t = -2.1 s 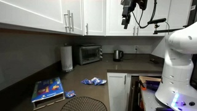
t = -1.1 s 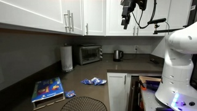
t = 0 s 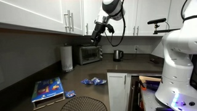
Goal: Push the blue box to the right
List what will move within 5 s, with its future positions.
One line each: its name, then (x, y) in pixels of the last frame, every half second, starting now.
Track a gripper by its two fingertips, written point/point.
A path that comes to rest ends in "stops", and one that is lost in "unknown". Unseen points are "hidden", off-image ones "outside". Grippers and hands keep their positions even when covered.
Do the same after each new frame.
gripper: (96, 47)/(92, 46) (91, 49)/(87, 48) (95, 55)/(92, 56) (94, 61)/(91, 62) (81, 60)/(77, 60) (79, 64)/(75, 65) (80, 67)/(76, 68) (80, 71)/(76, 72) (76, 72)/(72, 74) (73, 73)/(69, 75) (72, 73)/(68, 75)

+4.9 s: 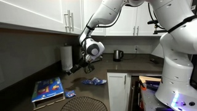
blue cardboard box: (48, 92) (48, 92) (48, 92) (48, 92) (48, 92) (48, 92) (48, 91) (49, 91) (51, 89) (56, 85) (59, 83)
gripper: (73, 73)/(68, 75) (73, 72)/(68, 75) (67, 69)/(63, 73) (61, 70)/(56, 76) (60, 71)/(55, 76) (58, 72)/(53, 77) (58, 72)/(54, 78) (58, 74)/(54, 80) (61, 72)/(57, 78) (66, 70)/(62, 76) (74, 68)/(70, 73)

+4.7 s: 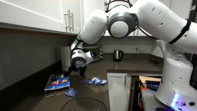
blue cardboard box: (58, 84) (60, 82) (62, 81) (62, 81) (62, 81) (62, 81) (62, 80) (63, 80) (66, 79) (69, 78) (73, 78)
gripper: (68, 70)/(64, 75) (77, 67)/(72, 72) (79, 67)/(74, 72) (74, 63)/(68, 67) (73, 67)/(67, 71) (72, 72)/(67, 76) (72, 73)/(67, 77) (72, 72)/(67, 77) (75, 72)/(70, 76) (79, 71)/(74, 76) (82, 71)/(77, 76)

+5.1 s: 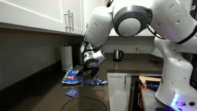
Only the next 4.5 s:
blue cardboard box: (73, 78) (76, 77) (77, 77) (79, 76) (80, 77) stops
small blue snack packet: (89, 82) (91, 82) (93, 82) (94, 82) stops
blue and white snack packet: (97, 81) (99, 81) (100, 81) (100, 81) stops
blue and white snack packet: (103, 82) (105, 83) (106, 83) (107, 83) stops
gripper: (82, 71)/(77, 75) (85, 71)/(80, 75) (87, 71)/(82, 74) (88, 71)/(83, 74) (90, 71)/(85, 75) (91, 69)/(86, 73) (92, 71)/(87, 75) (93, 72)/(88, 76) stops

